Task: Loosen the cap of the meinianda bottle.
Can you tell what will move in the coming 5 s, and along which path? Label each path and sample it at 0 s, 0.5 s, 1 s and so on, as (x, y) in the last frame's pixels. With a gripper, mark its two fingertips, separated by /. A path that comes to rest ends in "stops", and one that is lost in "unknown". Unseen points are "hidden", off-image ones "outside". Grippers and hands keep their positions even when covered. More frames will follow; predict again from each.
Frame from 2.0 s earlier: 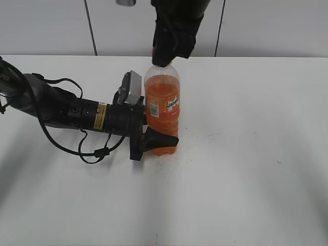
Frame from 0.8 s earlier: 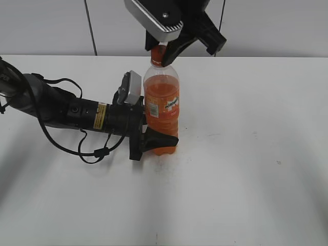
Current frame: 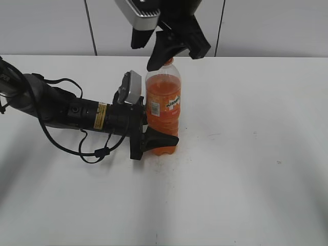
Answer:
robot's right gripper: (150, 70)/(136, 52) (135, 47)/(149, 38) (148, 21)/(172, 26) (150, 42)/(173, 46) (145, 49)/(171, 53) (148, 48)/(174, 52) (148, 48)/(174, 52) (146, 53)/(171, 57) (150, 54)/(167, 56) (151, 58)/(164, 54) (156, 62)/(158, 51)

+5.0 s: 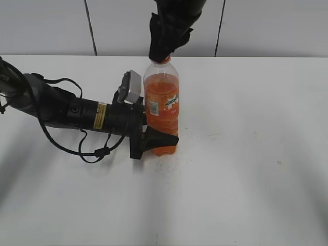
robot's right gripper: (156, 62)/(158, 51) (161, 63)/(153, 51) (161, 63)/(150, 52) (161, 64)/(150, 51) (158, 65)/(146, 49) (138, 39)/(143, 23) (138, 22)/(162, 23) (148, 30)/(174, 37) (150, 34)/(178, 42) (146, 45)/(174, 51) (147, 60)/(175, 64)

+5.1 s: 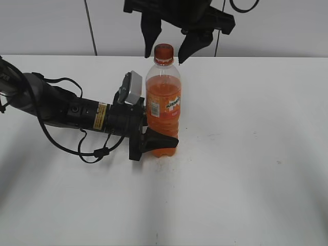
robot's right gripper: (148, 59)/(175, 63) (147, 52)/(173, 57) (146, 55)/(172, 59) (152, 57)/(168, 60) (153, 61)/(165, 56) (159, 65)/(159, 53) (159, 66)/(149, 54) (159, 66)/(148, 54) (156, 67)/(145, 53) (153, 69)/(141, 51) (119, 36)/(126, 21)

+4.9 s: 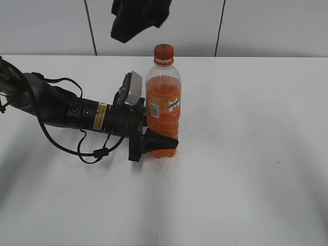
orange bottle cap: (164, 52) (164, 52) (164, 51) (164, 51) (164, 51) (164, 51) (164, 51) (162, 50) (189, 38) (228, 47) (288, 117)
robot's right gripper: (120, 41)/(119, 22) (144, 27)/(166, 26) (146, 43)/(169, 45) (150, 53)/(173, 54) (148, 55)/(170, 57) (154, 56)/(169, 55) (160, 61)/(163, 50) (163, 61)/(159, 49) (162, 37)/(164, 24) (235, 54)/(247, 51) (291, 121)/(305, 122)

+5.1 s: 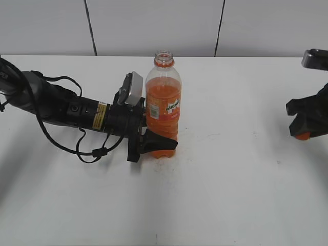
orange bottle cap: (302, 134) (289, 151) (282, 155) stops
robot's left gripper: (171, 129)/(171, 143) (171, 129)/(171, 143) (171, 128)/(172, 142) (172, 128)/(172, 142) (174, 122)/(173, 141) (168, 82)/(168, 102) (166, 44)/(166, 65) outside outside outside/(2, 54) outside/(8, 92)
robot's right gripper: (291, 138)/(304, 138) (280, 157)/(292, 158) (274, 160)/(295, 162) (271, 145)/(297, 147) (275, 127)/(302, 129) (276, 128)/(303, 131) (278, 116)/(306, 119) (287, 84)/(316, 87) (304, 62)/outside (311, 69)/outside outside

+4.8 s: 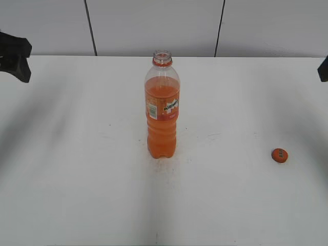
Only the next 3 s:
robot's left gripper: outside/(16, 76) outside outside outside stops
robot's right gripper: (320, 83)/outside outside outside outside stops

